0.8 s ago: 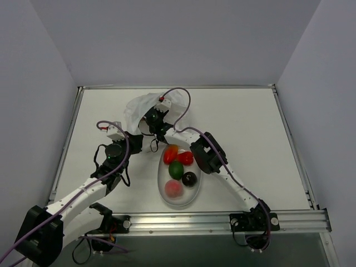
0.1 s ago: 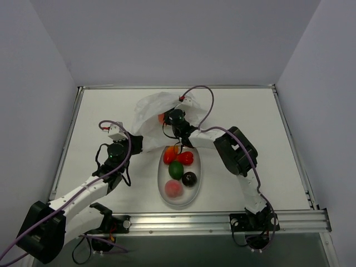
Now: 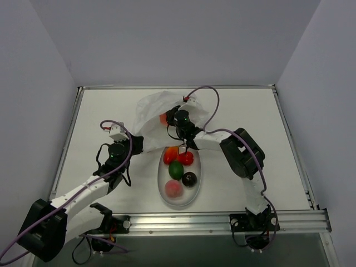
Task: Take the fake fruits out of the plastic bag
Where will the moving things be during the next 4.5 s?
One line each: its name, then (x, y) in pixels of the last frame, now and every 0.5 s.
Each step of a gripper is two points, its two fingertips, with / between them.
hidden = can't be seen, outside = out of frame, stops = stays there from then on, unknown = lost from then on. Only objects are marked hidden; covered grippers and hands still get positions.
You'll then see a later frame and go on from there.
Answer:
watermelon slice: (164, 118) (164, 131) (171, 153) (179, 170) (182, 174) (185, 179) (187, 180) (190, 183) stops
robot's left gripper: (141, 137)/(141, 137) (143, 138)/(143, 138) (144, 137)/(144, 137) (145, 136)/(145, 136) (145, 137)/(145, 137) (145, 137)/(145, 137) (145, 137)/(145, 137) (135, 140)/(150, 136) (103, 131)/(120, 122) (81, 152)/(103, 147)
robot's right gripper: (167, 113)/(168, 113) (169, 131)/(170, 131) (171, 152)/(172, 152) (181, 171)/(182, 171) (178, 173)/(186, 171) (179, 172)/(190, 170) (180, 172)/(191, 170) (181, 156)/(202, 153) (236, 137)/(251, 141) (243, 140)/(258, 146)

